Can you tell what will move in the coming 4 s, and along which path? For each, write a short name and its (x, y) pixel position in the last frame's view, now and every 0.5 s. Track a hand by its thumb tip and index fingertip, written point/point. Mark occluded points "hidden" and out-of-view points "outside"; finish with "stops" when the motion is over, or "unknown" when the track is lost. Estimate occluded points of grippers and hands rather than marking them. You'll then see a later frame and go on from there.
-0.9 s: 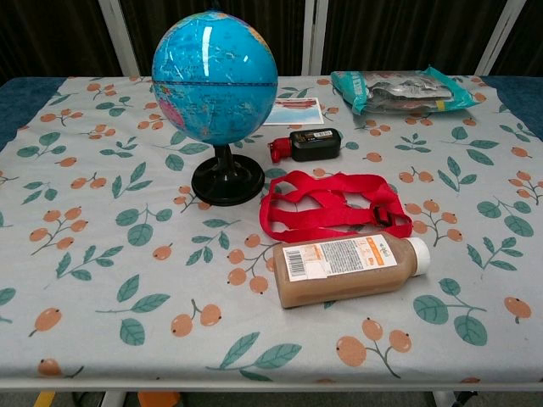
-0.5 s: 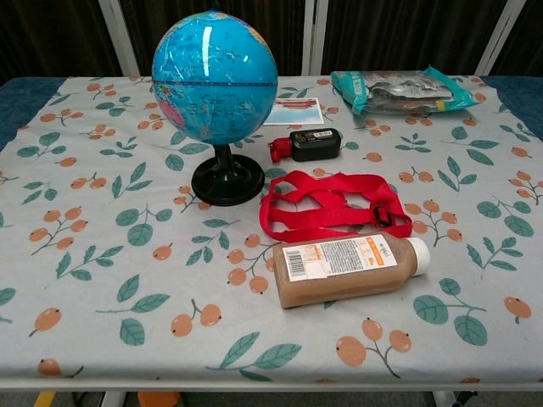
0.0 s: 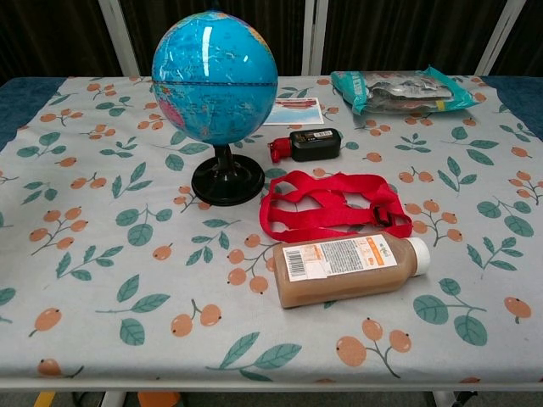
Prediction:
five-fingered robot hand: outside (96, 127)/(157, 0) (146, 144)/(214, 24) (157, 153)/(226, 37) (80, 157)/(137, 48) (17, 125)/(59, 0) (153, 125)/(222, 0) (159, 155)/(232, 37) (106, 158)/(168, 45)

